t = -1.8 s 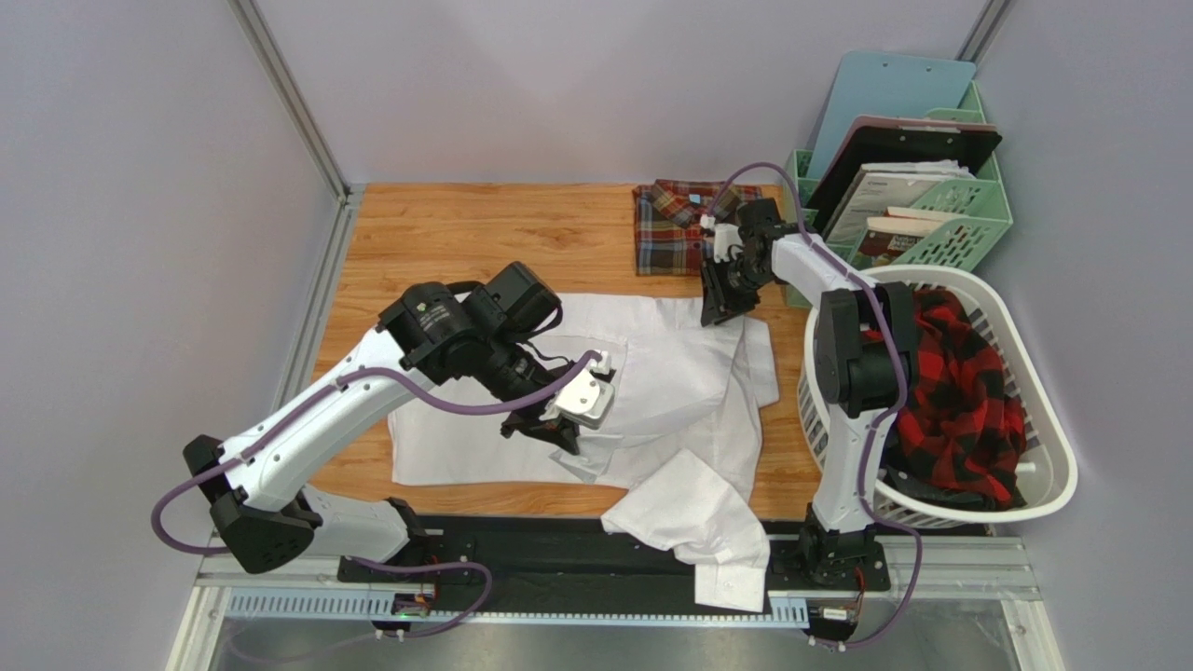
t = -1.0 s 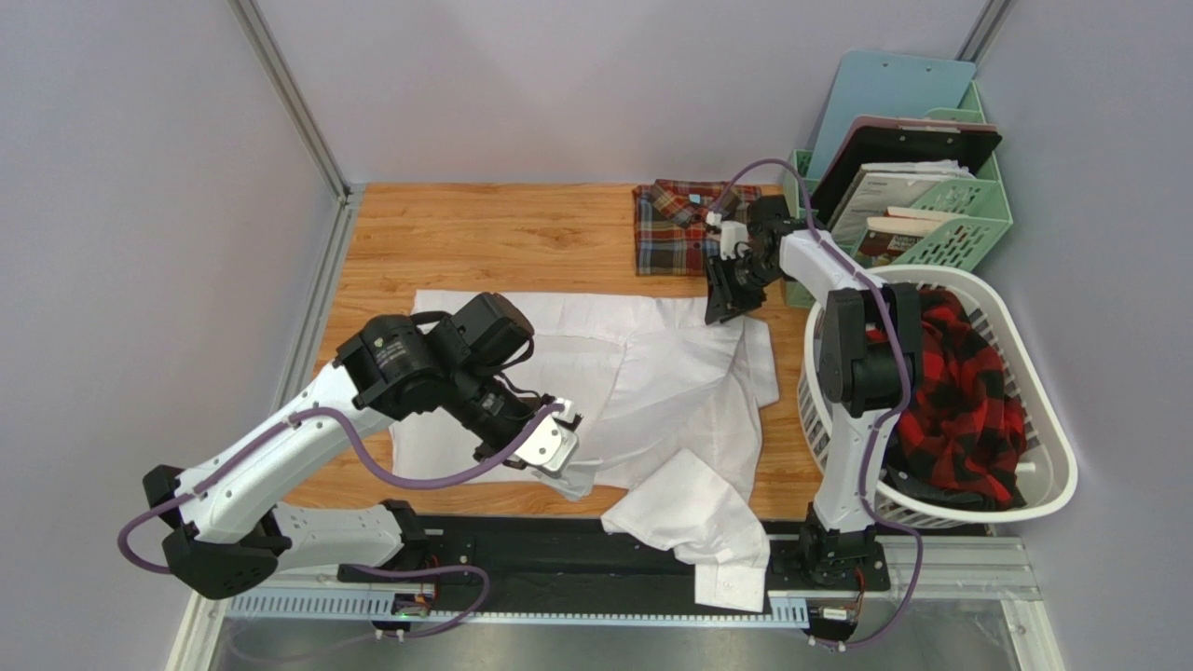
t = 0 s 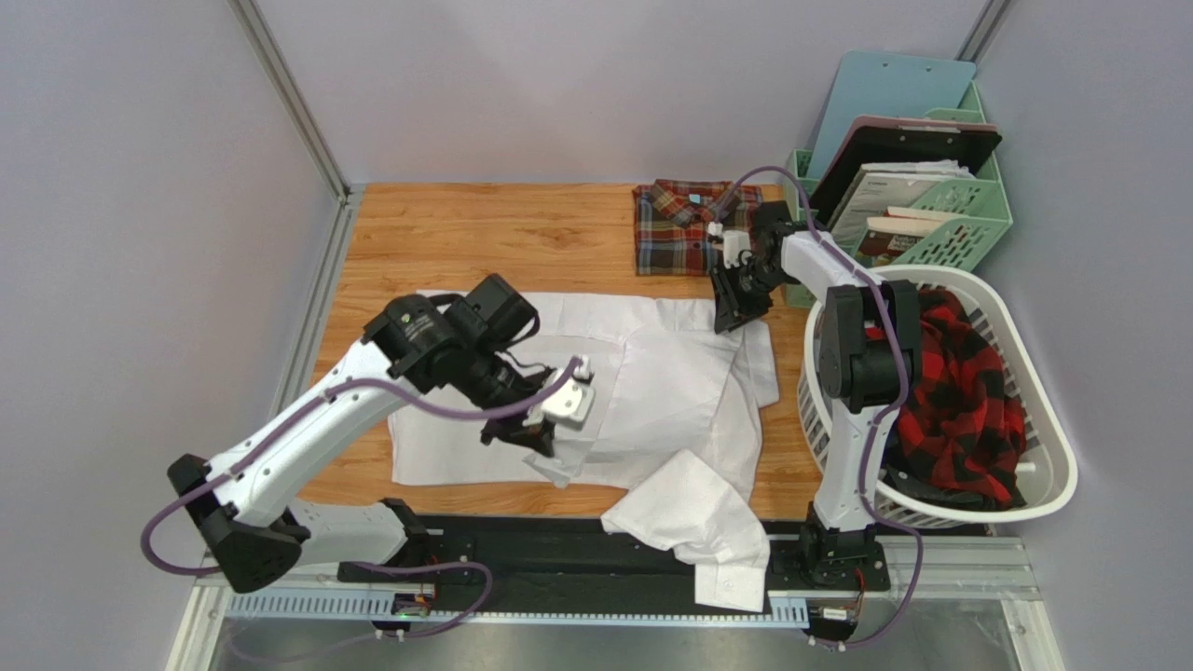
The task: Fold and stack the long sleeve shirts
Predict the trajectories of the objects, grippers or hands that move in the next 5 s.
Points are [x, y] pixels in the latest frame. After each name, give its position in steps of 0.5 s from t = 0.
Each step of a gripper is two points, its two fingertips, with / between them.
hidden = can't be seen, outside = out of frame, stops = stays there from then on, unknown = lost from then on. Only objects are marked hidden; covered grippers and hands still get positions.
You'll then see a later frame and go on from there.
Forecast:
robot's left gripper: [553, 455]/[553, 455] [503, 328]/[503, 328] [462, 329]/[462, 329] [448, 329]/[448, 329] [427, 329]/[441, 328] [426, 339]/[440, 338] [426, 335]/[432, 334] [515, 343]/[526, 387] [480, 392]/[495, 436] [430, 395]/[455, 428] [423, 463]/[428, 487]
robot's right gripper: [718, 332]/[728, 329] [716, 326]/[723, 325] [720, 332]/[725, 331] [720, 326]/[727, 324] [709, 317]/[721, 311] [683, 342]/[694, 335] [687, 326]/[697, 320] [715, 383]/[734, 354] [749, 529]/[732, 489] [762, 560]/[735, 526] [733, 533]/[733, 533]

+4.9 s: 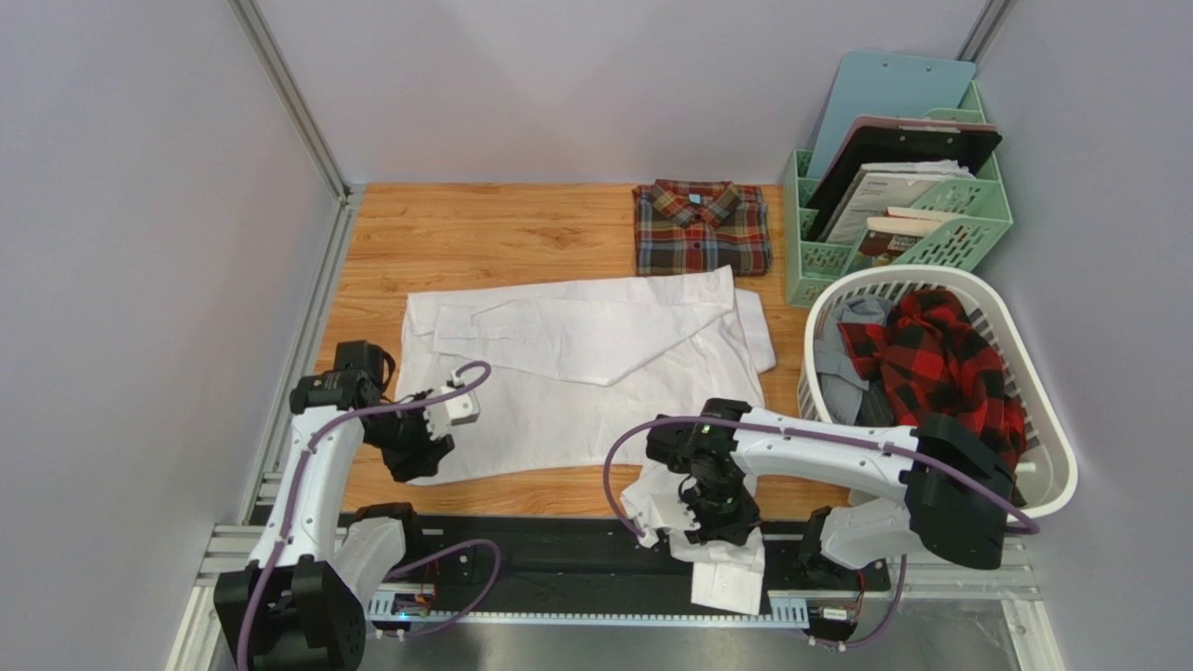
white long sleeve shirt: [602, 401] [601, 396] [598, 391] [593, 388] [598, 375] [600, 350] [597, 334] [595, 339] [589, 343] [580, 352] [580, 352]
robot's left gripper: [428, 447]/[436, 473] [407, 475]/[406, 502] [421, 466]/[415, 492] [416, 476]/[416, 476] [418, 417]/[418, 417] [418, 385]/[418, 385] [416, 375]/[416, 375] [418, 375]/[418, 375] [415, 375]/[419, 380] [414, 320]/[428, 330] [432, 330]/[445, 337]
robot's right gripper: [741, 543]/[741, 543] [726, 506]/[726, 506] [726, 484]/[726, 484] [724, 463]/[724, 463] [732, 372]/[732, 372] [710, 219]/[710, 219] [693, 148]/[693, 148] [660, 176]/[660, 176] [626, 190]/[626, 190] [585, 269]/[585, 269] [565, 334]/[565, 334]

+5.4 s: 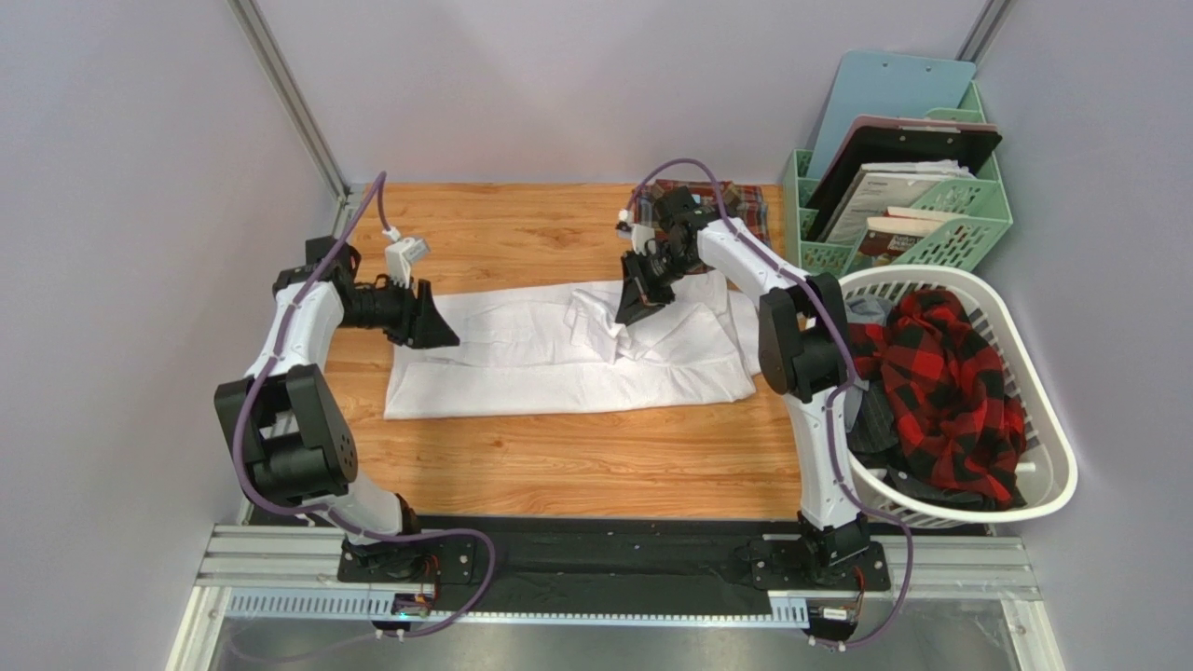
robot's left gripper: [448, 336]/[460, 341] [556, 332]/[569, 333] [573, 330]/[587, 327] [586, 332]/[586, 332] [487, 304]/[487, 304] [442, 334]/[442, 334] [427, 334]/[427, 334] [397, 360]/[417, 367] [396, 402]/[396, 402] [389, 362]/[403, 369] [453, 312]/[464, 322]
robot's right gripper: [617, 326]/[617, 326] [636, 329]/[636, 329] [646, 336]/[646, 336] [642, 338]/[654, 337] [693, 325]/[720, 318] [724, 364]/[741, 360] [740, 378]/[740, 378] [748, 390]/[748, 390] [754, 393]/[754, 393] [756, 380]/[763, 378] [739, 369]/[741, 369]

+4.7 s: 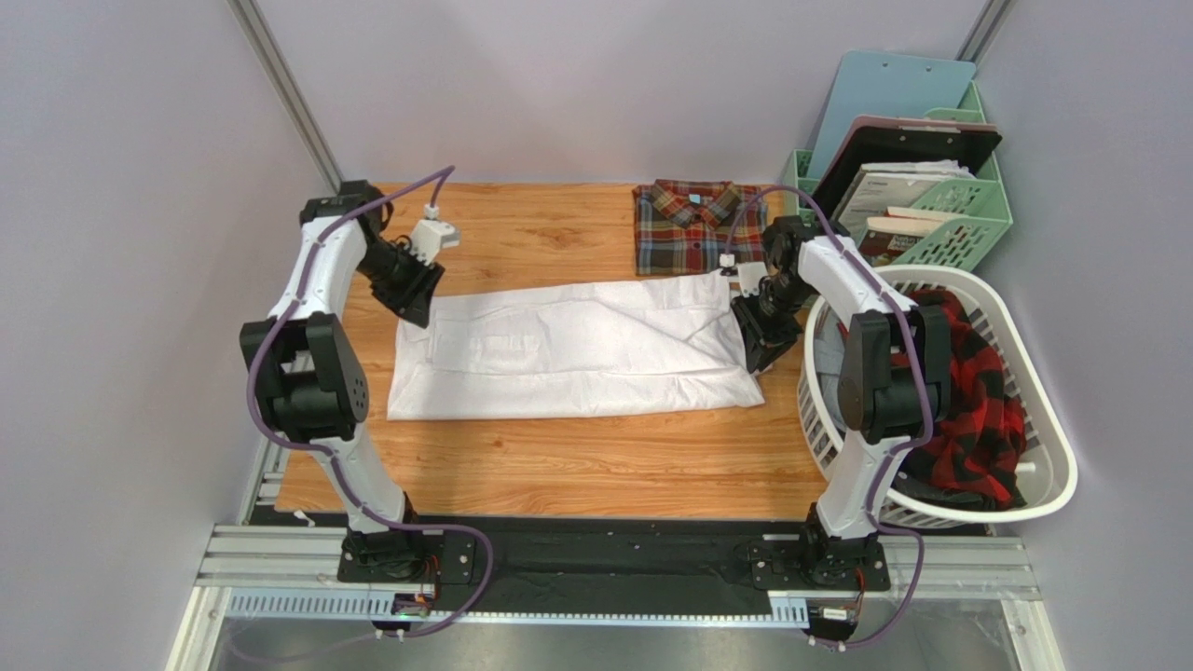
white long sleeve shirt: [580, 350] [582, 350] [582, 350] [582, 350] [582, 350] [582, 350] [582, 350] [582, 350] [582, 351] [581, 353] [548, 365]
robot's left gripper: [416, 315]/[429, 326] [448, 310]/[460, 320] [453, 336]/[463, 346] [449, 318]/[459, 328] [450, 342]/[460, 350] [449, 338]/[461, 347] [449, 342]/[461, 351] [457, 345]/[458, 346] [444, 312]/[455, 319] [435, 301]/[447, 312] [396, 339]/[396, 339]
robot's right gripper: [750, 371]/[756, 370] [737, 375]/[739, 374] [732, 366]/[741, 363] [735, 375]/[743, 372] [720, 370]/[735, 366] [674, 324]/[687, 319] [651, 337]/[661, 332] [646, 325]/[646, 325] [650, 329]/[653, 327] [662, 325]/[679, 316] [682, 336]/[698, 327]

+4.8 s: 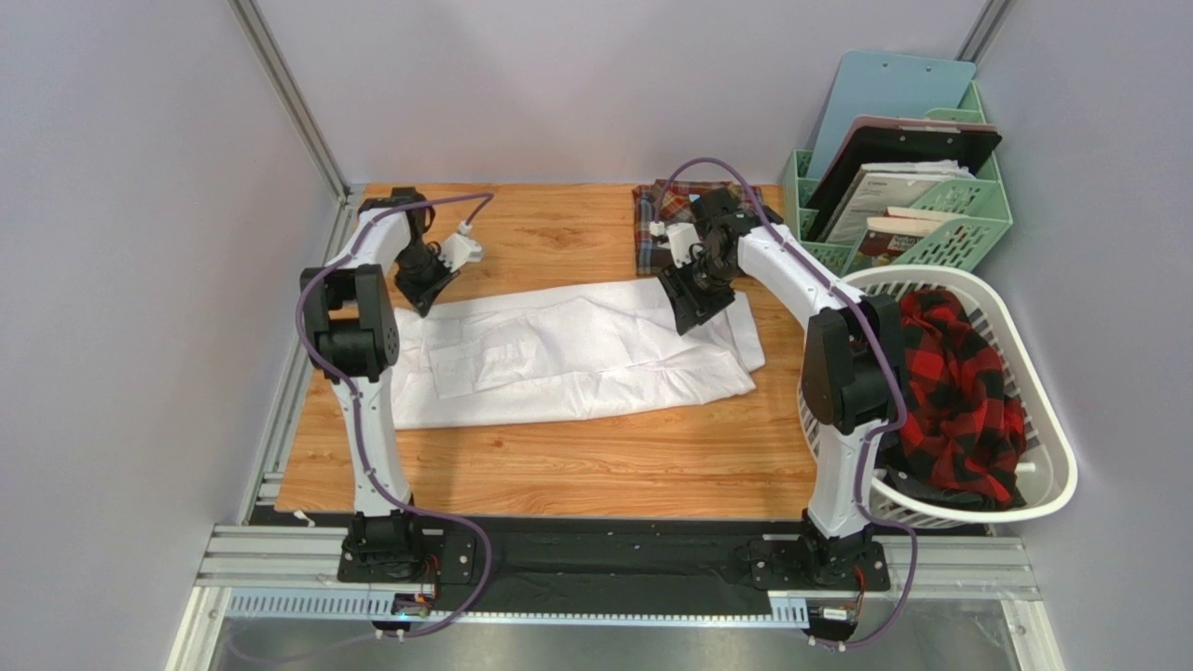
white long sleeve shirt: [574, 356] [491, 384] [490, 384] [481, 362] [481, 350] [483, 348] [491, 340] [533, 316] [554, 322] stops
robot's left gripper: [424, 317]/[424, 317] [331, 386]/[331, 386] [342, 365]/[354, 369] [346, 345]/[359, 348] [355, 350]/[367, 354] [360, 347]/[372, 351] [367, 363]/[379, 367] [427, 368]/[434, 374] [467, 379]/[471, 383] [491, 339]/[501, 348] [485, 354]/[495, 364]
robot's right gripper: [680, 333]/[696, 324] [675, 338]/[683, 333] [653, 372]/[658, 368] [629, 311]/[634, 306] [618, 263]/[631, 249] [559, 313]/[564, 307] [575, 323]/[580, 317] [615, 273]/[621, 265] [611, 287]/[619, 279] [593, 302]/[604, 295] [589, 295]/[607, 288]

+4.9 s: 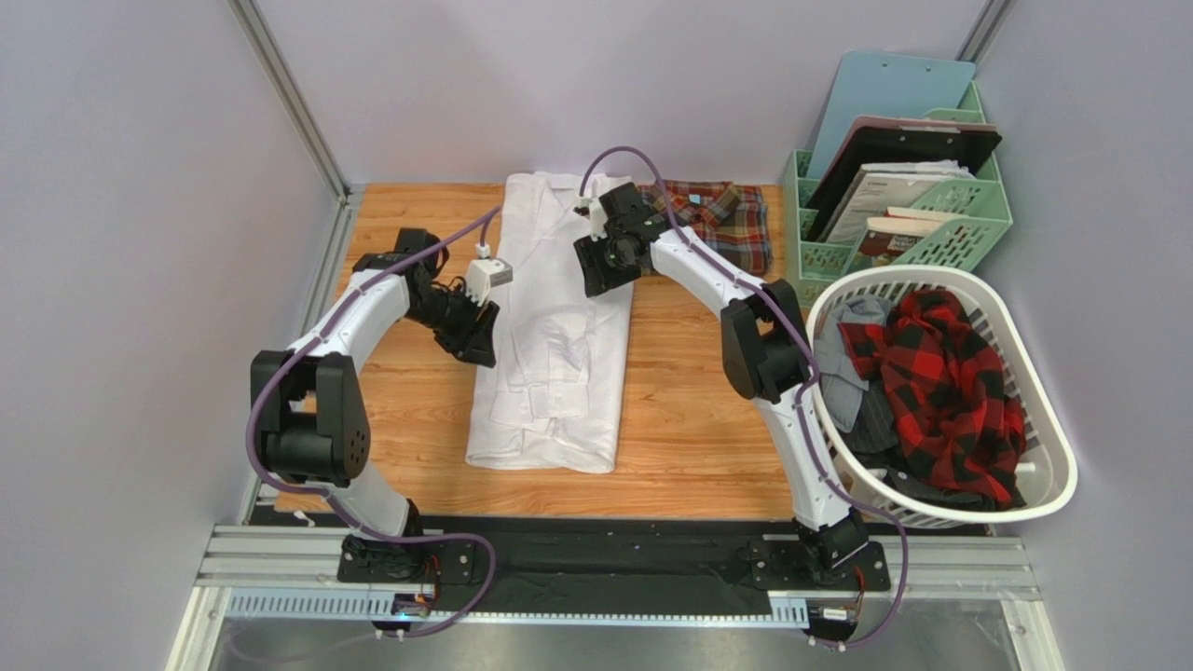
white long sleeve shirt: [554, 322] [552, 322] [545, 326] [543, 327] [546, 328] [550, 334] [552, 335] [553, 335] [554, 335] [554, 335] [555, 348]
robot's left gripper: [485, 354]/[496, 364] [482, 353]/[492, 362] [481, 353]/[492, 363] [472, 371]/[481, 382] [480, 401]/[483, 407] [498, 420]/[500, 424] [490, 326]/[504, 373] [492, 426]/[479, 477] [491, 453]/[469, 494] [490, 466]/[483, 477] [490, 481]/[490, 481]
robot's right gripper: [589, 296]/[607, 288] [595, 294]/[595, 294] [581, 298]/[582, 298] [575, 309]/[584, 305] [598, 319]/[608, 312] [614, 342]/[621, 339] [633, 332]/[653, 295] [652, 474]/[634, 422] [621, 469]/[606, 441] [607, 459]/[602, 452] [612, 464]/[612, 464]

